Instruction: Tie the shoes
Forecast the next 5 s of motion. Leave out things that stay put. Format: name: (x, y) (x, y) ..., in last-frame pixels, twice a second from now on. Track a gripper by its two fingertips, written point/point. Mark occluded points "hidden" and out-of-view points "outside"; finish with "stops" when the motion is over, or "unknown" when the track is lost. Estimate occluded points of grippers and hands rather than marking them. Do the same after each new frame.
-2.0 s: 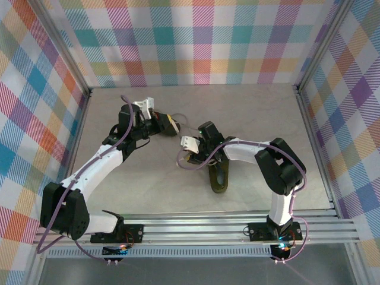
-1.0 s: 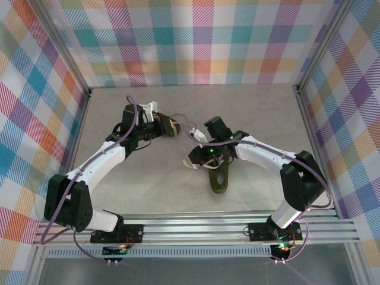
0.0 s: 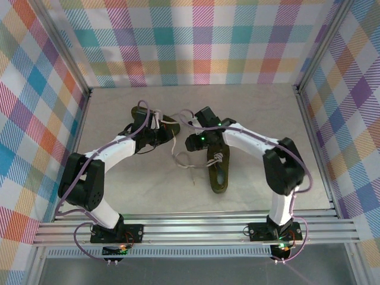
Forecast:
white shoelace: (194, 160) (195, 160) (195, 160) (199, 153) (205, 151) (213, 154) (212, 153) (208, 141) (207, 150) (204, 154) (205, 154)
robot's left gripper: (173, 134)/(173, 134) (173, 132)/(173, 132) (172, 132)/(172, 132) (167, 126)/(167, 125) (147, 118)/(147, 117) (130, 123)/(130, 123) (134, 114)/(134, 114) (173, 73)/(173, 73) (201, 82)/(202, 82) (206, 85)/(206, 85) (207, 87)/(207, 87)
robot's right gripper: (189, 145)/(196, 143) (188, 171)/(195, 169) (191, 175)/(198, 173) (201, 161)/(201, 161) (272, 137)/(272, 137) (297, 149)/(297, 149) (289, 132)/(289, 132) (209, 117)/(209, 117) (168, 142)/(172, 140) (207, 117)/(226, 112) (208, 104)/(211, 103)

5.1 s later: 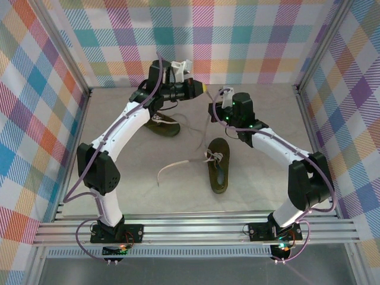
white shoelace: (205, 154) (206, 157) (207, 157) (209, 155) (211, 151) (212, 150) (214, 149) (213, 151) (213, 149) (213, 147) (216, 149)
robot's left gripper: (206, 87)/(206, 87) (164, 116)/(181, 113) (149, 169)/(165, 169) (158, 173)/(162, 173) (145, 140)/(145, 140) (134, 130)/(134, 130) (134, 133)/(135, 133) (133, 136)/(133, 136) (182, 132)/(182, 132) (212, 140)/(212, 140) (227, 137)/(227, 137)
robot's right gripper: (211, 103)/(211, 103) (228, 113)/(228, 113) (233, 127)/(233, 127) (234, 128)/(234, 128) (256, 123)/(256, 123) (281, 135)/(281, 135) (279, 135)/(280, 135) (278, 130)/(278, 130) (231, 103)/(231, 103) (202, 108)/(202, 108) (184, 120)/(184, 120)

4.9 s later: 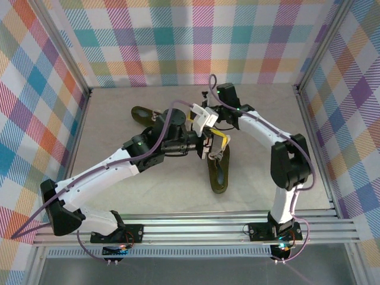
white shoelace: (216, 148) (213, 151) (209, 151) (210, 150) (211, 153) (211, 154) (211, 153) (213, 153) (214, 154) (213, 153) (213, 150)
robot's left gripper: (226, 136)/(226, 137) (221, 131)/(221, 131) (208, 109)/(209, 109) (211, 114)/(211, 114) (159, 145)/(175, 143) (162, 151)/(173, 150) (167, 150)/(167, 150) (141, 134)/(141, 134) (143, 138)/(144, 138) (148, 127)/(148, 127) (131, 137)/(131, 137)
robot's right gripper: (188, 116)/(188, 116) (216, 119)/(228, 125) (219, 137)/(231, 131) (216, 124)/(216, 124) (240, 131)/(240, 131) (239, 136)/(239, 136) (242, 135)/(242, 135) (263, 132)/(263, 132) (263, 130)/(263, 130) (265, 119)/(265, 119) (279, 131)/(279, 131)

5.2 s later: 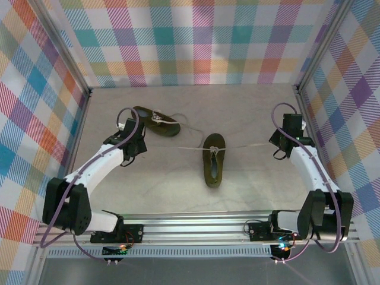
white shoelace: (213, 150) (213, 152) (213, 152) (213, 153) (213, 153) (213, 153) (212, 153) (211, 153) (207, 150) (198, 148) (197, 150)
robot's left gripper: (133, 145)/(133, 145) (131, 152)/(131, 152) (135, 139)/(136, 139) (134, 133)/(134, 132) (132, 136)/(132, 136) (132, 138)/(132, 138) (132, 138)/(132, 138) (133, 136)/(133, 136) (134, 134)/(135, 134) (134, 133)/(134, 133) (133, 131)/(133, 131)
robot's right gripper: (285, 138)/(285, 138) (283, 151)/(283, 152) (271, 142)/(271, 142) (283, 150)/(289, 155) (247, 153)/(256, 155) (246, 162)/(253, 163) (247, 163)/(248, 163) (252, 151)/(252, 151) (222, 130)/(222, 130) (183, 136)/(183, 136) (170, 155)/(170, 155)

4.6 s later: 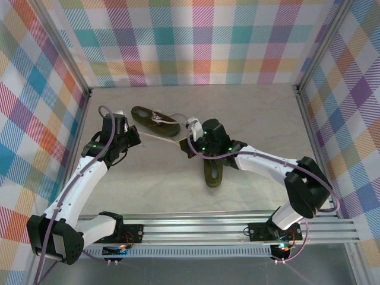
white shoelace: (197, 148) (197, 150) (197, 153) (200, 152) (203, 153) (205, 154) (206, 155) (207, 157) (209, 159) stops
robot's left gripper: (134, 133)/(134, 133) (133, 131)/(133, 131) (136, 131)/(136, 130) (158, 121)/(159, 121) (187, 132)/(187, 132) (204, 135)/(204, 135) (207, 137)/(207, 137) (202, 132)/(215, 138) (217, 131)/(227, 136) (224, 143)/(233, 150) (221, 146)/(223, 148)
robot's right gripper: (179, 140)/(179, 140) (169, 157)/(169, 157) (182, 144)/(192, 140) (221, 143)/(230, 145) (227, 146)/(236, 151) (217, 149)/(225, 144) (206, 144)/(211, 138) (222, 149)/(222, 149) (245, 173)/(245, 173) (249, 172)/(249, 172) (249, 173)/(249, 173)

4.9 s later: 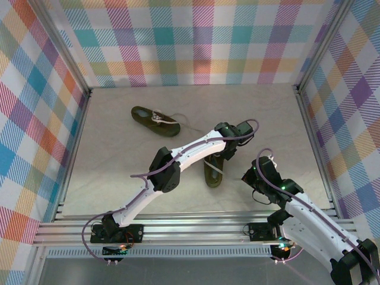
white shoelace: (210, 160) (211, 158) (211, 156) (212, 152) (213, 152) (213, 152) (213, 150) (210, 149) stops
robot's left gripper: (220, 146)/(224, 150) (218, 137)/(219, 137) (210, 136)/(211, 136) (208, 130)/(208, 130) stops
robot's right gripper: (249, 173)/(249, 173) (242, 167)/(242, 167) (234, 145)/(234, 145) (246, 131)/(246, 131) (265, 142)/(265, 142) (272, 149)/(272, 149) (233, 124)/(233, 124) (197, 125)/(197, 125) (193, 124)/(199, 129) (226, 126)/(241, 126) (213, 144)/(219, 139)

